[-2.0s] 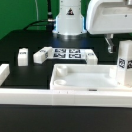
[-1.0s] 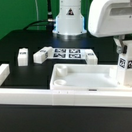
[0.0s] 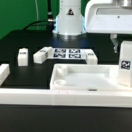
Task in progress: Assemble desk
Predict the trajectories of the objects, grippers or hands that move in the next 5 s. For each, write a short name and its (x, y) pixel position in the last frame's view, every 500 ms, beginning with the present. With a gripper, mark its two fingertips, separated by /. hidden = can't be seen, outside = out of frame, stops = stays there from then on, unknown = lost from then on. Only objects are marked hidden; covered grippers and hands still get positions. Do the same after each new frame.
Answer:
gripper: (121, 51)/outside (121, 51)/outside (114, 51)/outside (113, 53)/outside (115, 53)/outside (118, 55)/outside (123, 54)/(131, 52) (122, 54)/outside (121, 54)/outside (120, 54)/outside (119, 53)/outside

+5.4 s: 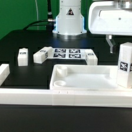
gripper: (117, 52)/outside (118, 55)/outside (117, 56)/outside (119, 57)/outside (123, 56)/(131, 53) (121, 56)/outside (120, 55)/outside (119, 55)/outside (121, 54)/(131, 56) (125, 54)/outside (120, 53)/outside

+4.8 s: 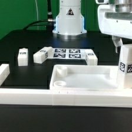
gripper: (122, 53)/outside (118, 54)/outside (114, 55)/outside (116, 57)/outside (122, 56)/outside (122, 56)/outside (120, 55)/outside (122, 54)/outside (122, 54)/outside (116, 54)/outside (115, 55)/outside

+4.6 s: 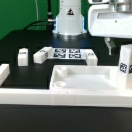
white desk leg: (126, 67) (126, 67) (126, 67) (126, 67) (126, 67) (127, 67) (125, 67) (118, 67) (118, 67) stops
white desk top: (91, 80) (91, 80) (91, 80) (91, 80) (91, 80) (91, 80) (90, 79) (85, 77) (86, 77) stops
gripper: (115, 54)/outside (116, 55)/outside (117, 56)/outside (119, 57)/outside (124, 56)/outside (122, 56)/outside (118, 56)/(131, 56) (112, 55)/(125, 56) (111, 41)/outside (105, 37)/outside (105, 38)/outside

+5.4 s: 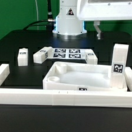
gripper: (101, 40)/(127, 40) (94, 44)/(118, 44) (85, 51)/(107, 51) (84, 51)/(106, 51) (80, 52)/(100, 52) (79, 55)/(100, 56) (80, 55)/(100, 55) (81, 53)/(100, 54) (80, 56)/(99, 57) (80, 58)/(99, 59) (85, 59)/(95, 60)

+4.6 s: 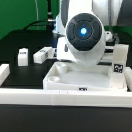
white desk leg: hidden hidden (89, 55) (86, 44) (86, 43) (88, 32) (88, 37) (89, 31) (79, 41) (71, 44) (63, 46)
gripper: (81, 59)/(99, 60) (85, 59)/(95, 60) (85, 58)/(94, 58) (81, 41)/(90, 41) (81, 42)/(91, 41) (82, 27)/(93, 26) (82, 26)/(94, 25) (83, 13)/(95, 12) (71, 19)/(84, 18) (63, 22)/(75, 22) (53, 24)/(65, 24)

